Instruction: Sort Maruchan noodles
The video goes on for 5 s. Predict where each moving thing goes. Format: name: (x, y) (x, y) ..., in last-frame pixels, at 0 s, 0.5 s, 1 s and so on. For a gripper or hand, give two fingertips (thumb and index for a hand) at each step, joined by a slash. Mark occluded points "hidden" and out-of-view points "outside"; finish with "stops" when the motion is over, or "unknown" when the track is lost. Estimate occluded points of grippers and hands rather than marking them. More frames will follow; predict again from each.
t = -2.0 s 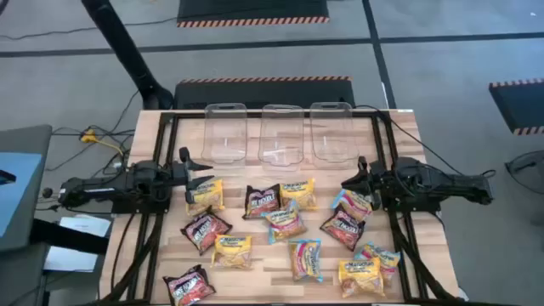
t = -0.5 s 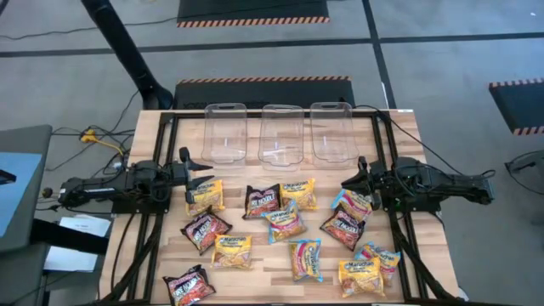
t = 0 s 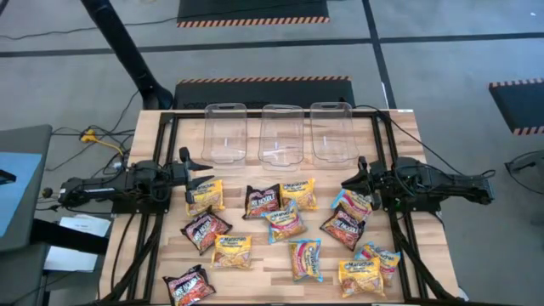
robot's left gripper: (213, 169)/(214, 176) (213, 169)/(214, 176) (213, 165)/(214, 170) (211, 162)/(212, 165) (205, 153)/(204, 156) (195, 141)/(195, 145) (203, 138)/(203, 145) (206, 132)/(206, 142) (205, 161)/(207, 168) (196, 190)/(200, 196) (194, 202)/(199, 209)
robot's right gripper: (343, 187)/(342, 183) (343, 187)/(342, 183) (343, 187)/(342, 183) (343, 186)/(342, 183) (343, 185)/(342, 182) (354, 175)/(352, 172) (358, 168)/(356, 164) (359, 160)/(358, 157) (361, 159)/(359, 156) (356, 159)/(355, 156) (355, 159)/(354, 156)

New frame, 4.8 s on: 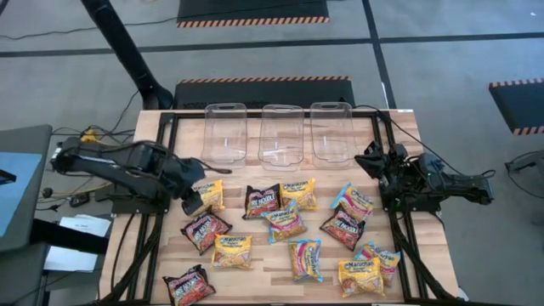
black and red noodle packet: (207, 230) (207, 230) (208, 232) (209, 233) (210, 232) (211, 229) (213, 226) (215, 218) (218, 198) (222, 168) (224, 138)
robot's left gripper: (197, 197)/(201, 204) (191, 212)/(196, 219) (197, 219)/(202, 225) (198, 224)/(203, 231) (199, 227)/(203, 231) (204, 229)/(204, 229) (210, 229)/(210, 229) (212, 221)/(212, 221) (213, 199)/(213, 199) (218, 167)/(218, 167) (217, 137)/(217, 137)

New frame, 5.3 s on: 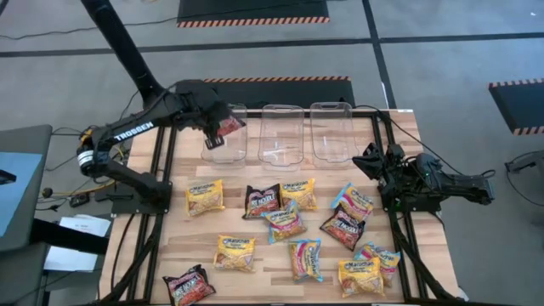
hand on the left: outside outside outside (188, 302)/(187, 292) (192, 300)/(191, 288) (191, 298)/(193, 285) (189, 295)/(192, 281) outside outside outside outside
robot's left gripper: (216, 121)/(216, 121) (219, 111)/(219, 111) (221, 114)/(221, 114) (224, 115)/(224, 115) (225, 118)/(225, 118) (223, 119)/(223, 119) (224, 118)/(224, 119) (223, 116)/(224, 122) (221, 113)/(223, 118) (231, 103)/(234, 107) (233, 111)/(236, 116)
robot's right gripper: (354, 160)/(353, 158) (354, 160)/(353, 157) (355, 160)/(353, 157) (355, 160)/(354, 157) (355, 160)/(354, 157) (355, 160)/(354, 157) (355, 160)/(354, 157) (355, 159)/(354, 156) (369, 149)/(368, 146) (351, 153)/(350, 149) (339, 156)/(338, 149)

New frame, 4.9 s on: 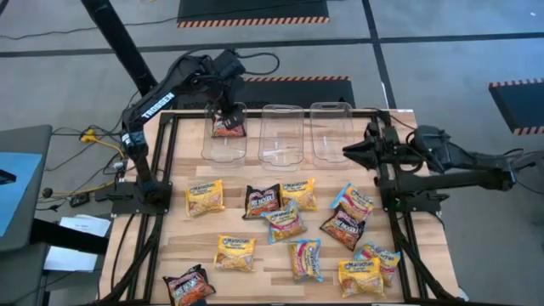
blue and pink noodle packet: (285, 223) (285, 223) (285, 223) (285, 223) (285, 223) (285, 224) (285, 217) (284, 205) (283, 193) (297, 165) (315, 134)
robot's left gripper: (233, 110)/(236, 115) (226, 114)/(229, 119) (212, 110)/(216, 116) (213, 128)/(217, 135) (210, 149)/(213, 154) stops
robot's right gripper: (342, 154)/(341, 149) (321, 165)/(319, 152) (296, 176)/(294, 164) (281, 192)/(279, 181) (279, 211)/(277, 200) (281, 220)/(280, 210) (285, 220)/(284, 213) (285, 217)/(285, 217) (286, 194)/(286, 194) (303, 157)/(303, 156) (322, 124)/(322, 124)

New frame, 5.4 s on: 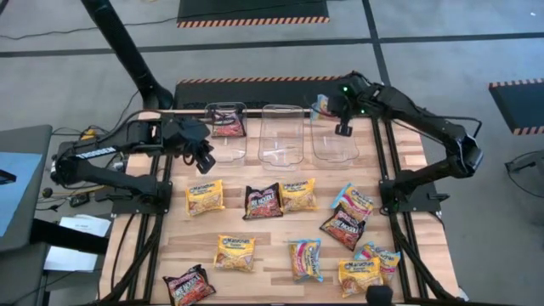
robot's left gripper: (209, 143)/(213, 147) (207, 135)/(211, 140) (206, 134)/(210, 138) (206, 134)/(210, 138) (206, 134)/(210, 138) (206, 135)/(210, 139) (207, 137)/(211, 141) (206, 137)/(210, 142) (211, 158)/(215, 164) (217, 184)/(219, 192) (219, 211)/(218, 220)
robot's right gripper: (334, 110)/(334, 110) (333, 110)/(333, 110) (329, 114)/(329, 114) (326, 119)/(326, 119) (327, 120)/(327, 118) (330, 116)/(331, 111) (329, 119)/(331, 110) (325, 113)/(326, 103) (328, 115)/(331, 105) (319, 134)/(323, 124) (314, 164)/(317, 153)

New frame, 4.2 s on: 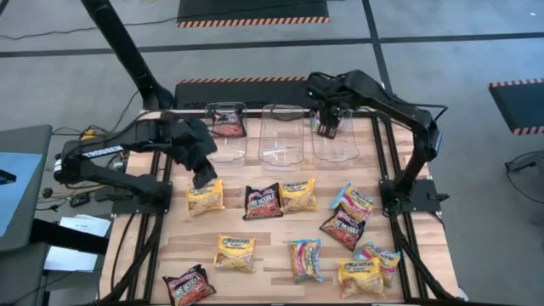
yellow Maruchan noodle packet: (235, 253) (235, 253) (235, 253) (235, 253) (237, 253) (238, 253) (240, 254) (244, 255) (247, 246) (251, 237) (252, 236)
robot's left gripper: (214, 170)/(217, 177) (218, 196)/(218, 204) (225, 221)/(223, 229) (230, 232)/(228, 241) (237, 238)/(235, 245) (234, 238)/(233, 245) (239, 241)/(239, 245) (241, 245)/(241, 245) (246, 236)/(246, 236) (249, 225)/(249, 225) (246, 228)/(246, 228)
robot's right gripper: (326, 121)/(330, 111) (316, 146)/(320, 135) (314, 175)/(317, 163) (317, 194)/(319, 182) (318, 199)/(320, 187) (318, 199)/(320, 187) (318, 198)/(320, 186) (317, 197)/(320, 184) (315, 191)/(319, 179) (321, 214)/(323, 202) (308, 246)/(308, 234)

